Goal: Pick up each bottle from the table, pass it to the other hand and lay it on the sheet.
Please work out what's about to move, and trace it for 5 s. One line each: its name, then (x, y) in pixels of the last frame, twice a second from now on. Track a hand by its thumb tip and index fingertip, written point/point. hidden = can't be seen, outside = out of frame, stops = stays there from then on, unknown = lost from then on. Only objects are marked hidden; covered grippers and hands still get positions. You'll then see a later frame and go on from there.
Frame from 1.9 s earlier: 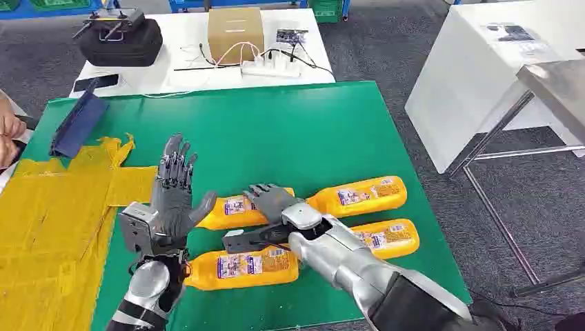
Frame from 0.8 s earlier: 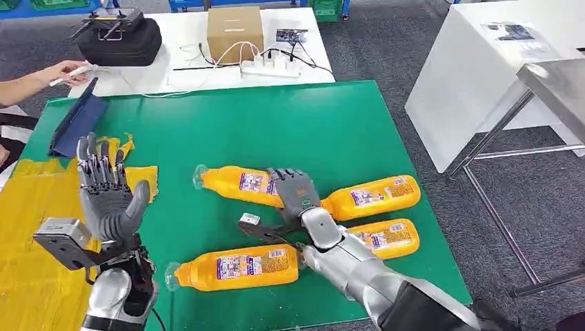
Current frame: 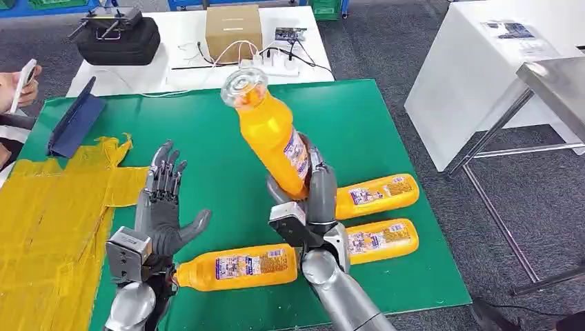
orange detergent bottle: (274, 142) (195, 178) (166, 192) (165, 192) (134, 181) (119, 188) (94, 196) (98, 196) (101, 201) (103, 208) (103, 208)
orange detergent bottle: (236, 269) (236, 269) (236, 269) (236, 269) (236, 269) (236, 268) (234, 255) (233, 252) (235, 250) (240, 247) (268, 193)
orange detergent bottle: (360, 243) (360, 243) (360, 243) (360, 243) (360, 243) (360, 243) (360, 243) (360, 243) (361, 243) (366, 242) (374, 242)
smartphone: (23, 86) (18, 89) (19, 89) (16, 83) (9, 74) (10, 78) (18, 89) stops
left robot hand: (207, 211)/(185, 162) (214, 211)/(192, 154) (210, 210)/(196, 158) (207, 206)/(195, 167) (173, 189)/(146, 150) (143, 205)/(134, 160) (124, 206)/(114, 169) (127, 204)/(118, 171) (142, 203)/(131, 166) (162, 190)/(134, 145) (158, 187)/(129, 146)
right robot hand: (270, 180)/(297, 135) (229, 216)/(234, 159) (210, 228)/(205, 169) (203, 245)/(208, 178) (220, 257)/(231, 188) (236, 269)/(235, 208) (257, 286)/(235, 236) (254, 276)/(234, 231) (255, 270)/(237, 231) (260, 266)/(243, 229) (276, 224)/(288, 183)
human hand on the left: (22, 80)/(38, 69) (19, 82)/(37, 73) (21, 82)/(44, 80) (17, 81)/(38, 76) (11, 84)/(28, 71) (11, 81)/(30, 73) (14, 67)/(47, 85) (17, 78)/(42, 81) (18, 83)/(41, 78) stops

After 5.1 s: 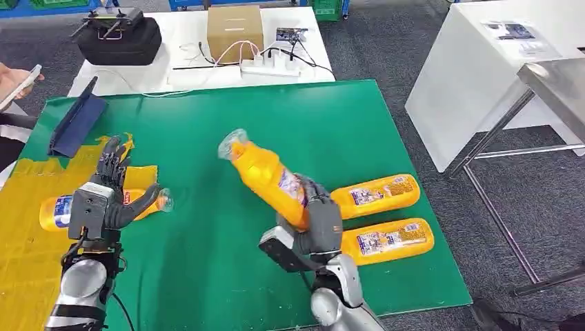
orange detergent bottle: (272, 185) (308, 165) (253, 170) (216, 185) (194, 195) (190, 190) (186, 185) (146, 172) (97, 176) (59, 180) (46, 181)
smartphone: (19, 87) (21, 89) (23, 88) (25, 88) (31, 86) (58, 80) (86, 73) (100, 76) (104, 78) stops
left robot hand: (157, 187)/(129, 146) (175, 198)/(175, 164) (217, 227)/(227, 178) (220, 226)/(223, 178) (218, 219)/(225, 173) (214, 209)/(214, 171) (210, 199)/(203, 168) (174, 185)/(155, 154) (123, 192)/(112, 151) (85, 194)/(78, 156) (70, 196)/(63, 159)
right robot hand: (279, 218)/(295, 176) (298, 198)/(327, 163) (254, 208)/(275, 165) (228, 225)/(238, 176) (213, 238)/(221, 188) (215, 242)/(227, 183) (217, 245)/(234, 178) (248, 227)/(277, 158) (294, 205)/(337, 142) (321, 197)/(369, 138) (322, 197)/(371, 140)
human hand on the left: (20, 82)/(43, 77) (22, 82)/(44, 79) (23, 82)/(46, 79) (24, 82)/(47, 78) (30, 82)/(52, 76) (58, 78)/(74, 67) (86, 74)/(97, 58) (101, 81)/(116, 63) (110, 86)/(122, 67) stops

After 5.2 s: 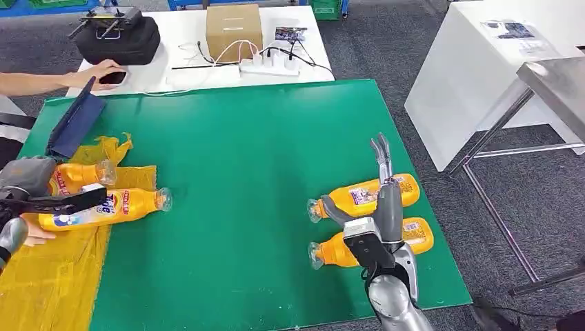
orange detergent bottle: (103, 208) hidden hidden (4, 62) (51, 60) (137, 69) stops
orange detergent bottle: (41, 181) (38, 183) (61, 188) (83, 193) (87, 178) (94, 152) (101, 99) (131, 87) stops
orange detergent bottle: (367, 198) (367, 198) (367, 198) (367, 198) (367, 197) (368, 197) (365, 197) (361, 195) (350, 185) (353, 161) (351, 155)
orange detergent bottle: (375, 242) (375, 242) (375, 242) (375, 242) (379, 249) (384, 260) (381, 254) (380, 251) (381, 253) stops
left robot hand: (64, 197)/(57, 160) (66, 197)/(59, 162) (91, 201)/(85, 166) (117, 206)/(111, 171) (140, 194)/(126, 148) (172, 187)/(139, 129) (185, 191)/(155, 131) (195, 194)/(168, 132) (209, 206)/(185, 143) (222, 220)/(201, 156) (226, 220)/(206, 157)
right robot hand: (323, 197)/(371, 140) (323, 197)/(370, 141) (320, 196)/(362, 139) (318, 195)/(353, 137) (343, 210)/(358, 159) (388, 219)/(391, 177) (384, 215)/(386, 171) (377, 210)/(375, 169) (369, 206)/(367, 168) (352, 193)/(376, 159) (333, 189)/(376, 164)
human hand on the left: (112, 87)/(126, 69) (113, 87)/(127, 69) (62, 88)/(73, 74) (11, 90)/(18, 79) (52, 82)/(63, 61) (125, 81)/(151, 60) (108, 60)/(110, 38) outside outside outside outside
human hand on the right: (41, 212)/(56, 236) outside outside outside outside (64, 141)/(90, 176) (103, 106)/(126, 115) (123, 95)/(148, 99) outside outside outside

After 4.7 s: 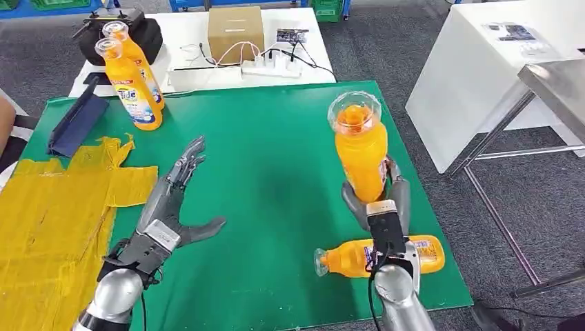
orange detergent bottle: (361, 151) (345, 157) (291, 165) (249, 172) (255, 178) (261, 185) (211, 159) (172, 183) (150, 209) (149, 217) (151, 219)
orange detergent bottle: (382, 256) (382, 256) (382, 256) (382, 256) (382, 256) (382, 256) (382, 256) (382, 256) (389, 260) (399, 266) (401, 266)
tablet in dark blue case: (78, 122) (78, 122) (78, 122) (77, 121) (71, 119) (66, 117) stops
left robot hand: (224, 220)/(204, 157) (227, 219)/(207, 156) (243, 226)/(219, 166) (257, 230)/(229, 174) (257, 223)/(232, 173) (257, 217)/(236, 172) (212, 184)/(194, 138) (169, 174)/(161, 133) (136, 183)/(135, 148) (125, 198)/(119, 161) (126, 191)/(105, 147)
right robot hand: (346, 185)/(386, 157) (325, 192)/(369, 169) (277, 204)/(318, 175) (239, 214)/(278, 180) (244, 222)/(282, 186) (249, 229)/(286, 191) (275, 229)/(306, 172) (293, 242)/(315, 183) (316, 255)/(331, 199) (335, 256)/(352, 200) (336, 244)/(363, 187)

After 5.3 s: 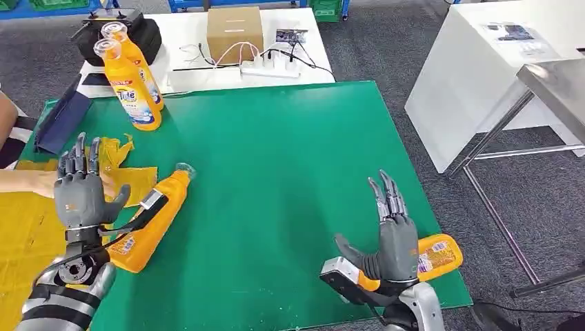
orange detergent bottle: (152, 220) (134, 166) (128, 132) (129, 112) stops
orange detergent bottle: (402, 267) (402, 267) (402, 267) (401, 266) (397, 261) (393, 255) (392, 251) (396, 257) (389, 246) (369, 197) (328, 203)
left robot hand: (127, 187)/(97, 138) (159, 188)/(116, 133) (173, 192)/(125, 133) (175, 196)/(127, 137) (181, 196)/(132, 136) (188, 195)/(138, 132) (195, 195)/(145, 131) (200, 202)/(152, 136) (209, 214)/(169, 147) (228, 239)/(203, 178) (238, 253)/(222, 187)
right robot hand: (337, 237)/(369, 179) (358, 296)/(362, 243) (382, 314)/(379, 259) (410, 303)/(413, 244) (406, 292)/(407, 237) (394, 282)/(391, 233) (385, 274)/(379, 232) (390, 279)/(382, 240) (382, 268)/(381, 230) (359, 220)/(386, 186) (313, 228)/(348, 199)
human hand on the right: (96, 174)/(117, 187) (104, 149)/(124, 160) (90, 140)/(108, 148) (61, 141)/(78, 146) (50, 143)/(65, 147) (44, 145)/(57, 149) (40, 147)/(51, 151) stops

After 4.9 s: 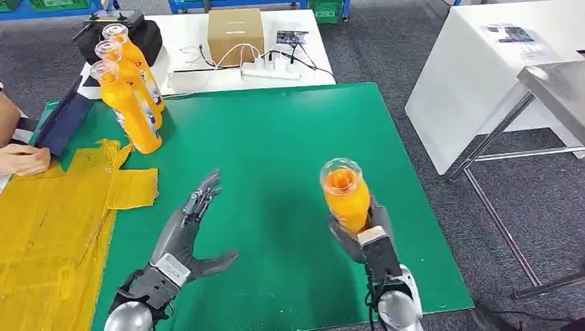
orange detergent bottle: (347, 197) (252, 230) (250, 226) (256, 230) (262, 233) (262, 233) (258, 230) (255, 240) (257, 243) (322, 193) (304, 193)
left robot hand: (237, 253)/(220, 187) (245, 253)/(229, 183) (242, 248)/(230, 185) (250, 255)/(242, 184) (257, 262)/(253, 183) (253, 258)/(249, 180) (240, 245)/(233, 176) (229, 226)/(214, 154) (229, 228)/(214, 154) (227, 234)/(213, 165) (229, 239)/(220, 169)
right robot hand: (331, 220)/(367, 195) (240, 261)/(272, 218) (229, 262)/(271, 222) (233, 262)/(277, 226) (238, 262)/(283, 229) (241, 261)/(283, 230) (243, 258)/(280, 229) (242, 265)/(277, 234) (244, 269)/(278, 235) (297, 209)/(344, 194) (281, 209)/(326, 190)
human hand on the right: (38, 148)/(48, 152) (53, 150)/(66, 155) (46, 151)/(58, 155) (46, 151)/(58, 155) (46, 151)/(58, 155) (46, 151)/(58, 155) (46, 151)/(58, 155) (38, 146)/(56, 151) (26, 139)/(52, 144) (34, 136)/(57, 137) (35, 134)/(58, 137)

